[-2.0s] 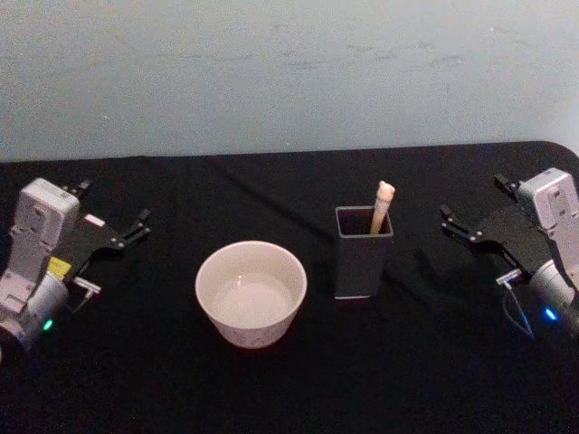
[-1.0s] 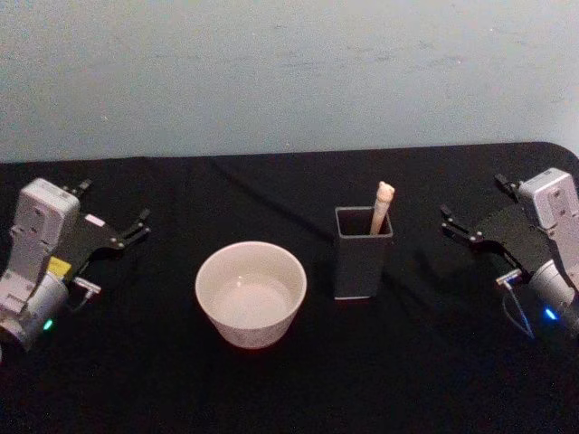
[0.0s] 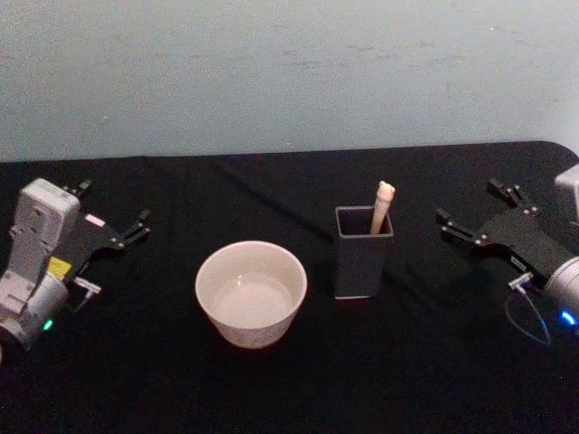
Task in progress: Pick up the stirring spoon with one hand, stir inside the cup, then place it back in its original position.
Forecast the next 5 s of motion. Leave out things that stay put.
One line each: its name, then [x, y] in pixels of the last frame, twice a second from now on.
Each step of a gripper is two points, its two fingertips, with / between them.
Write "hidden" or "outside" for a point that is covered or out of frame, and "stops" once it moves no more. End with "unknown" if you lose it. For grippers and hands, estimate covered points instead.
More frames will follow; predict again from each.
metal spoon with beige handle: [373, 234] [373, 234] [373, 234] [373, 234] [373, 234] [373, 234] [373, 234] [373, 234] [375, 232] [376, 227] [377, 203]
robot's right gripper: [443, 214]/[493, 186] [407, 233]/[449, 199] [377, 223]/[416, 191] [367, 210]/[405, 182] [363, 209]/[401, 183] [362, 208]/[399, 183] [362, 208]/[399, 183] [369, 202]/[391, 187] [378, 198]/[386, 193] [378, 198]/[385, 193] [386, 170]/[394, 165]

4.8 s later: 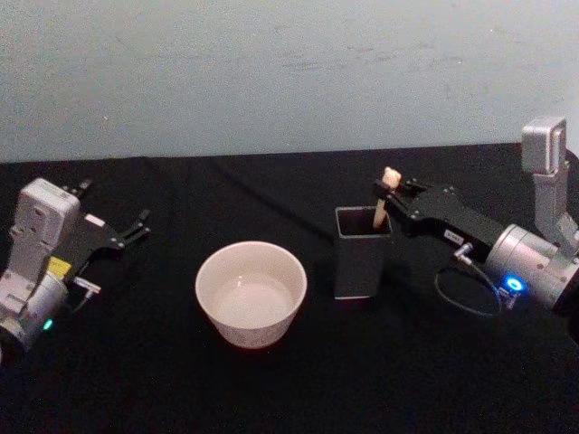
metal spoon with beige handle: [376, 223] [379, 172] [363, 144] [319, 158] [278, 206] [257, 253] [241, 272] [255, 257] [269, 243] [271, 269] [240, 278]
robot's right gripper: [380, 187]/[388, 182] [394, 130]/[402, 126] [387, 89]/[395, 84] [330, 111]/[337, 105] [276, 167]/[283, 159] [249, 222]/[255, 212] [222, 241]/[228, 231] [226, 213]/[232, 204] [255, 201]/[261, 192] [259, 235]/[266, 225] [227, 248]/[233, 237]

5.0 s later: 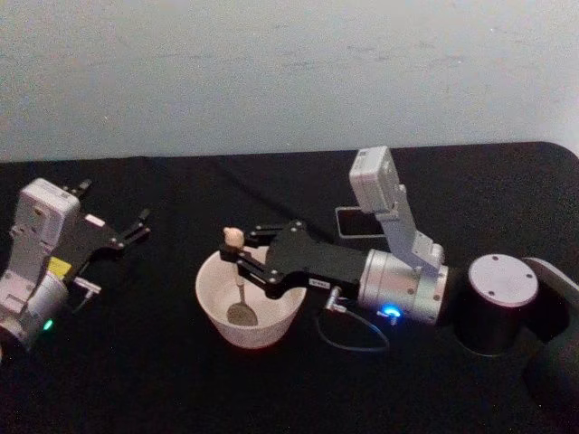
metal spoon with beige handle: [240, 278] [242, 251] [265, 250] [255, 267] [244, 283] [257, 261] [267, 243] [278, 226] [308, 184] [343, 158] [376, 163]
robot's right gripper: [227, 248]/[233, 237] [229, 218]/[236, 209] [254, 216]/[261, 207] [254, 249]/[260, 240] [226, 254]/[233, 244] [234, 219]/[241, 211] [256, 216]/[263, 208] [267, 185]/[275, 179] [301, 135]/[309, 131] [354, 110]/[362, 106] [395, 112]/[403, 108]

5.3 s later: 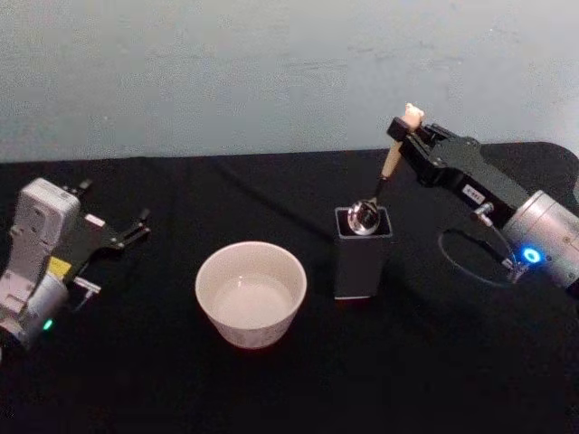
metal spoon with beige handle: [387, 172] [378, 198] [371, 223] [369, 233] [369, 234] stops
robot's right gripper: [398, 125]/[406, 122] [385, 153]/[393, 149] [374, 184]/[382, 181] [372, 195]/[380, 192] [372, 195]/[380, 191] [365, 196]/[384, 187] [357, 200]/[393, 184] [378, 153]/[425, 137] [432, 176]/[485, 170] [430, 205]/[481, 199] [429, 205]/[481, 199]

